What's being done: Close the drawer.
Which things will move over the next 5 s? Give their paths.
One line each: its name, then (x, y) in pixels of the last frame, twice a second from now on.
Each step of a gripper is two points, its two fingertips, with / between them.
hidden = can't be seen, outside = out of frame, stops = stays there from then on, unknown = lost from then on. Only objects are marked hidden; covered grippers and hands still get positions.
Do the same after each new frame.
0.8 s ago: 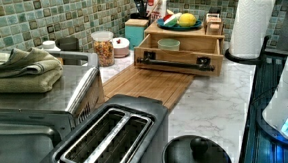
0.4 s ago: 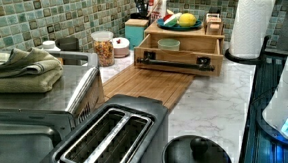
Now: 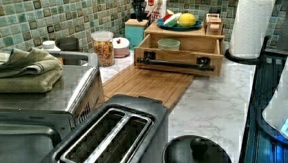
wooden drawer with black handle: (179, 54) (179, 54) (179, 54) (179, 54) (179, 54) (179, 54) (179, 54) (179, 53) (180, 51) (182, 48) (183, 44)
black robot gripper: (139, 21)/(141, 20) (146, 31)/(148, 30) (149, 44)/(151, 43) (152, 58)/(154, 57) (154, 71)/(156, 70) (157, 80)/(159, 79) (164, 77)/(166, 76) (167, 72)/(169, 71) (169, 68)/(171, 68) (171, 62)/(173, 61) (173, 56)/(174, 55)

